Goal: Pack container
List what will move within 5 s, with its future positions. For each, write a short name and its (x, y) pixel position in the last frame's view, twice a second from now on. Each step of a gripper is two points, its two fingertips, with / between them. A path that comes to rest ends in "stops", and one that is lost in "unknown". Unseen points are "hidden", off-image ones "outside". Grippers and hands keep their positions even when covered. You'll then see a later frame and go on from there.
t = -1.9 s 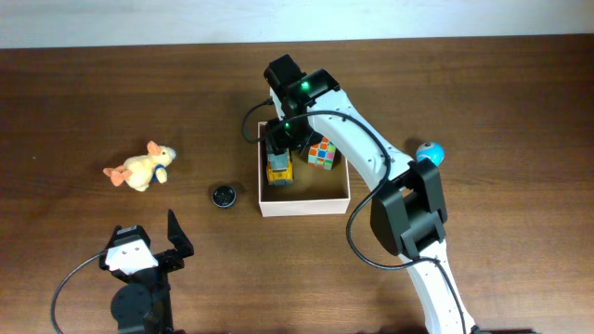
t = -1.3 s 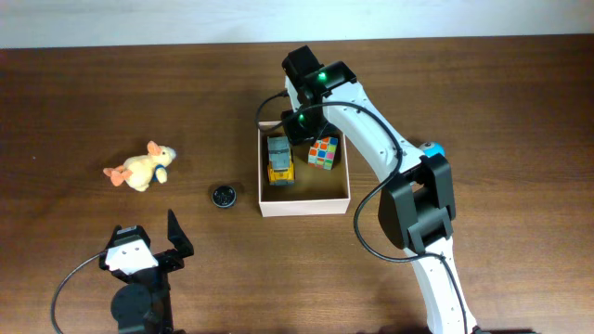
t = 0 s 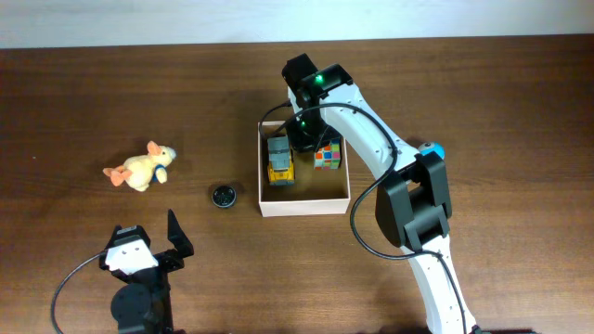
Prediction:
robot's right gripper: (302, 150)/(307, 149) (304, 150)/(309, 149) (305, 150)/(310, 148) (302, 151)/(307, 149) (287, 158)/(292, 156) (289, 160)/(294, 158) (292, 164)/(296, 162) (292, 163)/(296, 161) (298, 156)/(303, 154) (299, 141)/(303, 139) (310, 157)/(315, 155)

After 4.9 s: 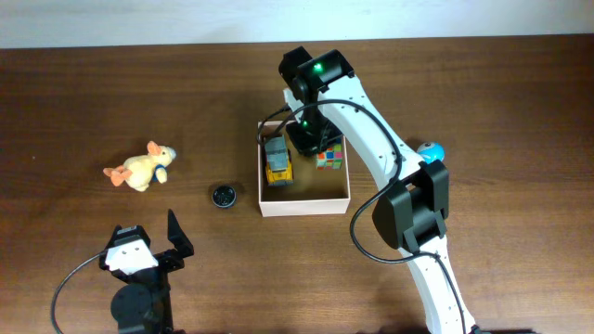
blue ball: (430, 155) hidden hidden (430, 155) (430, 155) (430, 155) (431, 155) (434, 154) (423, 139) (384, 118) (324, 128)
robot's right gripper: (309, 157)/(314, 155) (318, 153)/(322, 151) (343, 121)/(350, 120) (419, 111)/(443, 116) (419, 138)/(447, 142) (419, 148)/(448, 150) (419, 158)/(441, 158) (421, 158)/(439, 159) (425, 137)/(443, 138) (365, 122)/(383, 118) (306, 133)/(323, 125)

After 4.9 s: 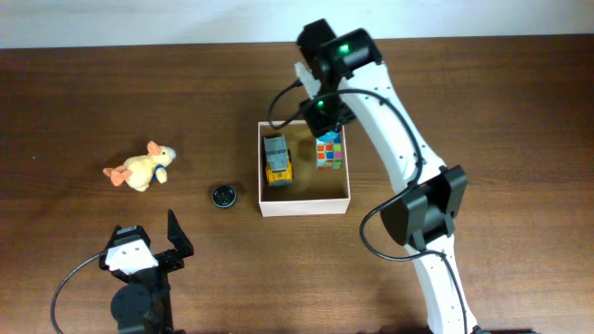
blue ball: (327, 128) (311, 127) (305, 139) (303, 147) stops
robot's left gripper: (122, 227)/(170, 212) (122, 227)/(169, 212) (122, 227)/(169, 212) (122, 227)/(169, 212) (122, 227)/(169, 212) (122, 227)/(169, 212) (122, 227)/(169, 212) (122, 227)/(169, 212) (120, 226)/(167, 211) (123, 191)/(173, 181) (157, 153)/(197, 140)
robot's right gripper: (314, 134)/(331, 126) (297, 133)/(315, 123) (294, 146)/(311, 137) (290, 148)/(315, 136) (285, 144)/(311, 130) (295, 123)/(329, 108) (400, 86)/(446, 91) (415, 79)/(460, 88) (433, 80)/(477, 91) stops

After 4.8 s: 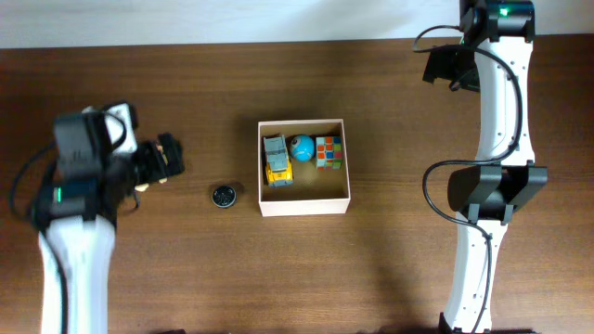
robot's left gripper: (131, 161)/(178, 148) (181, 162)/(215, 147) (199, 192)/(238, 182) (191, 203)/(232, 195) (202, 198)/(242, 192) (198, 198)/(236, 191) (196, 179)/(235, 174) (201, 183)/(240, 180) (204, 189)/(241, 186) (211, 190)/(238, 188) (213, 191)/(236, 189)

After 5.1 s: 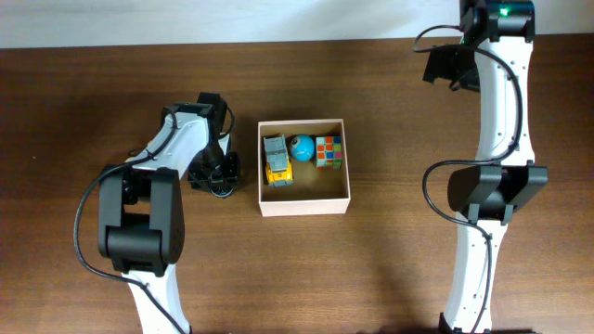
small black round piece: (221, 186) (220, 178) (222, 146) (239, 115) hidden hidden (318, 164) (322, 163) (324, 163) stops
robot's left gripper: (213, 191)/(236, 189) (213, 187)/(234, 185) (210, 145)/(232, 143) (247, 116)/(271, 117) (306, 135)/(328, 144) (309, 158)/(330, 167) (312, 159)/(332, 168) (316, 160)/(337, 168) (318, 160)/(339, 168) stops

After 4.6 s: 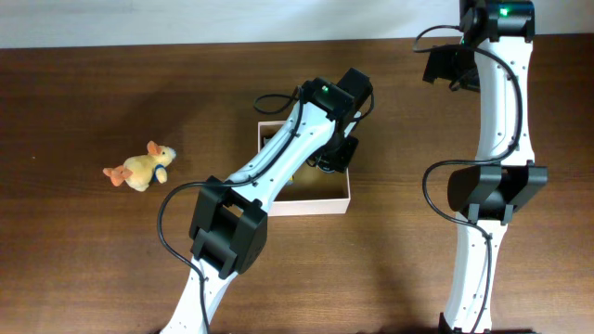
small black round piece: (328, 163) (327, 165) (326, 168) (332, 180) (337, 189) stops
yellow plush animal: (141, 168) (141, 168) (141, 168) (141, 168) (141, 168) (141, 168) (141, 168) (142, 167) (146, 166) (150, 163) (155, 145)
robot's left gripper: (322, 160)/(342, 168) (321, 161)/(341, 169) (320, 164)/(340, 173) (314, 160)/(347, 174) (296, 148)/(331, 160) (199, 122)/(243, 123) (124, 153)/(165, 142) (135, 159)/(161, 153) (145, 155)/(150, 154) (152, 163)/(152, 163) (142, 136)/(142, 136)

